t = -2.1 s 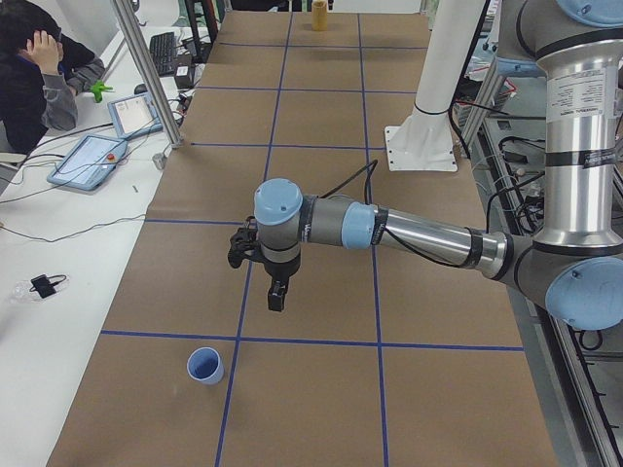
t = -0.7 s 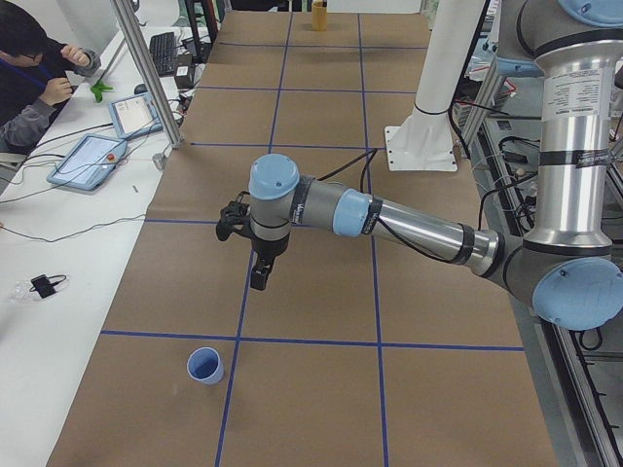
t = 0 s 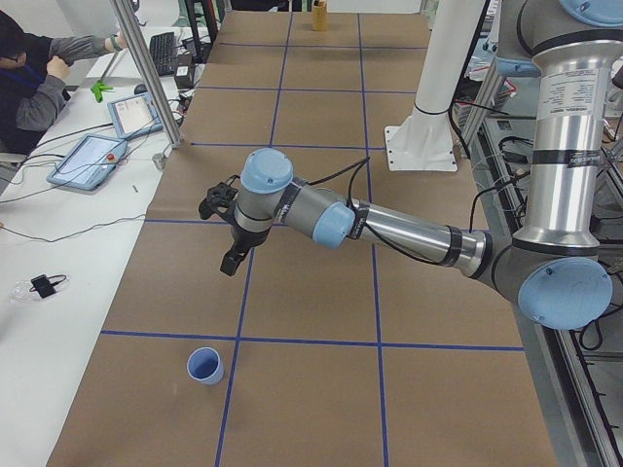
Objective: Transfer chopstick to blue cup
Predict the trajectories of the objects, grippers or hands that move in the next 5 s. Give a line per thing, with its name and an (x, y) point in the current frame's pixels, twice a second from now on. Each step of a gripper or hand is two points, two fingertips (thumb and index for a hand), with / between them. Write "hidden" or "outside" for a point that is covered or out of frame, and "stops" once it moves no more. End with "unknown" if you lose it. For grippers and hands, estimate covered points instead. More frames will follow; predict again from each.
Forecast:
blue cup: (205, 366) (205, 366) (205, 366) (205, 366) (205, 366) (205, 366) (206, 366) (207, 365) (216, 326) (229, 267) (243, 208)
green-handled reacher stick: (116, 56) (122, 55) (128, 53) (134, 51) stops
hand on the left: (62, 60)/(68, 65) (72, 68)/(79, 74) (82, 77)/(89, 83) (91, 85)/(99, 92) (93, 87)/(101, 93) stops
hand on the right: (118, 44)/(127, 41) (106, 58)/(109, 54) (93, 72)/(92, 68) (81, 86)/(75, 81) (81, 88)/(74, 86) (81, 89)/(76, 89) stops
robot's left gripper: (230, 271)/(251, 244) (223, 282)/(245, 255) (197, 331)/(220, 302) (186, 363)/(209, 333) (193, 360)/(215, 332) (202, 359)/(222, 332) (208, 360)/(222, 340) (216, 351)/(217, 350) (200, 321)/(201, 320) (205, 256)/(206, 255) (236, 198)/(236, 197)
robot's right gripper: (316, 7)/outside (313, 12)/(310, 6) (306, 24)/(306, 16) stops

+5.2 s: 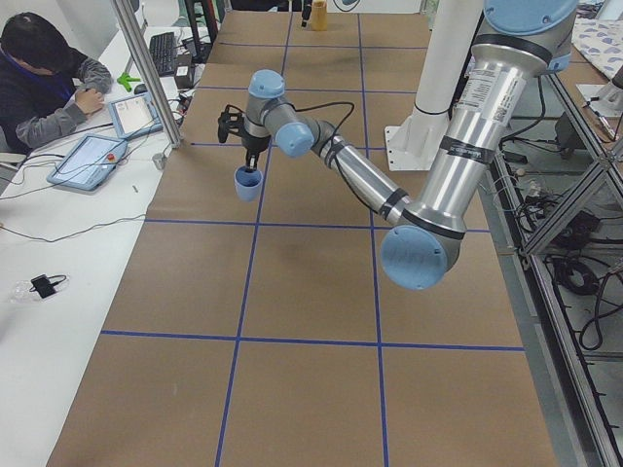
blue cup: (248, 183) (279, 149) (300, 131) (310, 129) (313, 131) stops
robot's left gripper: (248, 175)/(248, 174) (278, 134)/(278, 133) (300, 121)/(300, 120) (310, 121)/(310, 120) (314, 123)/(314, 122) (315, 126)/(314, 118) (317, 112)/(317, 97) (287, 128)/(294, 113) (232, 172)/(249, 155) (211, 251)/(230, 225) (232, 328)/(250, 295)
robot's right gripper: (304, 28)/(304, 20) (304, 28)/(304, 20) (304, 29)/(304, 20) (304, 29)/(304, 20) (304, 29)/(304, 20) (304, 29)/(304, 20) (304, 29)/(304, 20) (305, 29)/(305, 21) (311, 22)/(310, 13) (320, 6)/outside outside

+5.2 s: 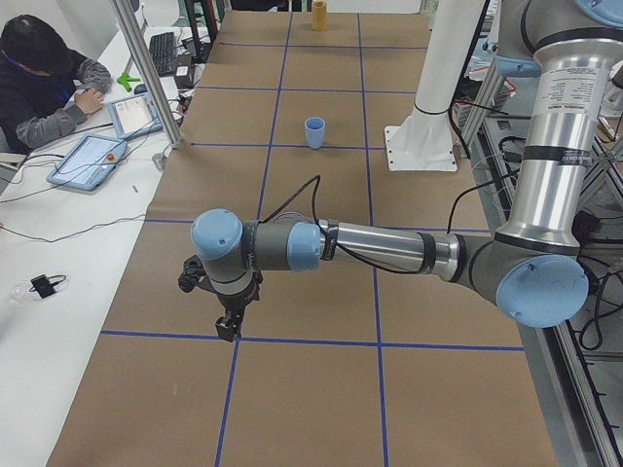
robot's left gripper: (237, 335)/(255, 301) (243, 338)/(260, 304) (242, 337)/(260, 304) (243, 337)/(261, 304) (242, 337)/(261, 303) (242, 337)/(260, 303) (243, 338)/(261, 304) (247, 342)/(265, 308) (249, 344)/(267, 310) (251, 339)/(265, 305) (263, 343)/(275, 308)
robot's right gripper: outside outside (331, 1)/outside (330, 0)/outside outside outside outside outside outside outside outside

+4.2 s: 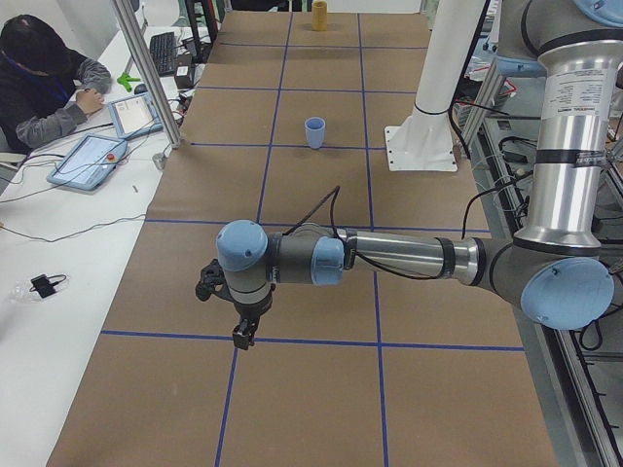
pink chopstick: hidden hidden hidden (289, 59) (299, 75) (310, 92) (314, 101) (316, 108) (317, 114) stops
green-handled reacher stick: (134, 51) (134, 51) (134, 51) (134, 51) (134, 51) (134, 51) (134, 51) (134, 51) (134, 51) (134, 51) (123, 44)
hand on the left: (95, 91)/(103, 95) (95, 91)/(103, 96) (95, 92)/(103, 97) (94, 93)/(102, 97) (94, 94)/(101, 99) (94, 95)/(101, 100) (82, 105)/(88, 109) (63, 120)/(69, 124) (44, 134)/(50, 138) (36, 141)/(41, 145) (36, 140)/(41, 144)
hand on the right: (83, 91)/(78, 92) (83, 91)/(78, 93) (83, 91)/(79, 94) (84, 91)/(80, 94) (89, 86)/(89, 91) (93, 81)/(97, 88) (99, 79)/(106, 85) (106, 77)/(115, 81) (114, 75)/(124, 78) (117, 74)/(128, 77) (107, 65)/(118, 67)
robot's left gripper: (250, 343)/(266, 309) (257, 341)/(269, 306) (267, 344)/(278, 309) (270, 347)/(281, 311) (274, 350)/(284, 314) stops
robot's right gripper: outside outside (287, 18)/(285, 18) (296, 49)/(294, 49) (307, 66)/(305, 65) (317, 76)/(315, 76) (323, 84)/(321, 84) (324, 91)/(322, 91) (329, 97)/(322, 96) (337, 97)/(315, 93) (314, 78)/(292, 71)

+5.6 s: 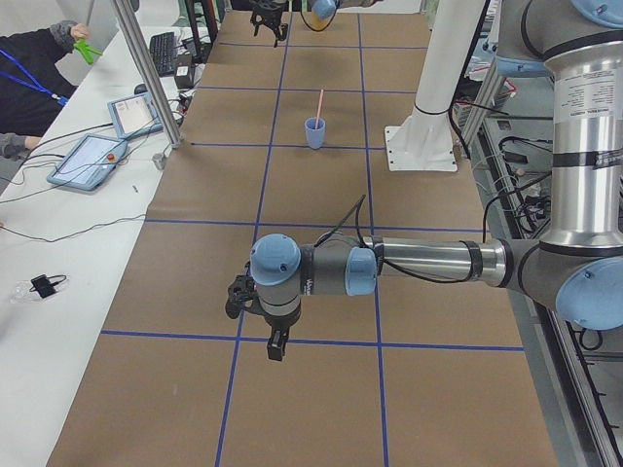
green-handled reacher stick: (88, 23) (59, 34) (30, 45) (23, 51) (42, 51) (61, 51) (71, 59) (71, 66) (59, 60) (56, 53) (60, 48)
hand on the left: (36, 138)/(42, 142) (33, 124)/(42, 127) (31, 111)/(42, 111) (32, 104)/(45, 103) (39, 105)/(50, 104) (46, 107)/(56, 105) (45, 117)/(54, 115) (41, 128)/(49, 126) (42, 124)/(52, 121) (47, 114)/(59, 112) (57, 100)/(70, 100)
hand on the right: (78, 37)/(87, 36) (51, 46)/(61, 44) (25, 55)/(35, 52) (20, 59)/(29, 54) (39, 55)/(47, 49) (59, 52)/(64, 45) (66, 63)/(70, 56) (64, 76)/(67, 71) (56, 71)/(52, 66) (56, 58)/(48, 55) (62, 41)/(54, 39)
robot's right gripper: (275, 49)/(257, 39) (269, 32)/(253, 21) (280, 16)/(267, 5) (301, 3)/outside (314, 0)/outside outside (308, 3)/outside (308, 7)/outside stops

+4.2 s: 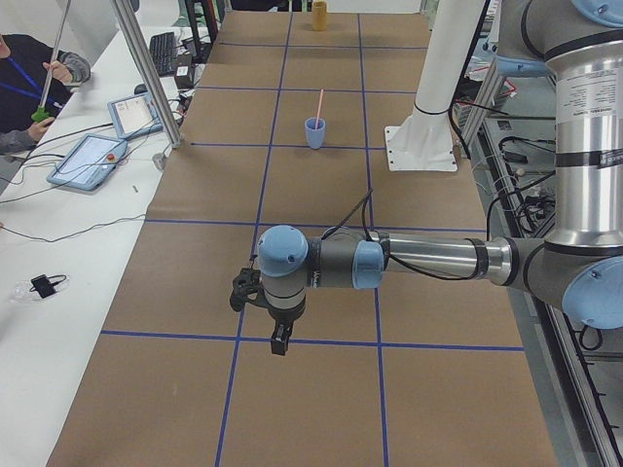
green-handled reacher stick: (54, 56) (58, 51) (62, 47) (67, 47) (69, 45) (68, 41) (75, 41) stops
hand on the left: (42, 123)/(54, 119) (52, 108)/(64, 107) (63, 96)/(75, 97) (76, 91)/(88, 92) (80, 87)/(91, 87) (78, 83)/(90, 80) (75, 76)/(86, 76) (72, 73)/(82, 72) (69, 70)/(78, 68) (69, 70)/(78, 68) (71, 72)/(82, 72)
hand on the right: (53, 68)/(45, 64) (59, 50)/(51, 48) (64, 37)/(55, 35) (67, 33)/(58, 30) (68, 29)/(58, 26) (68, 26)/(57, 24) (75, 32)/(68, 30) (79, 32)/(72, 27) (82, 29)/(76, 23) (82, 28)/(74, 21) (79, 30)/(69, 23)

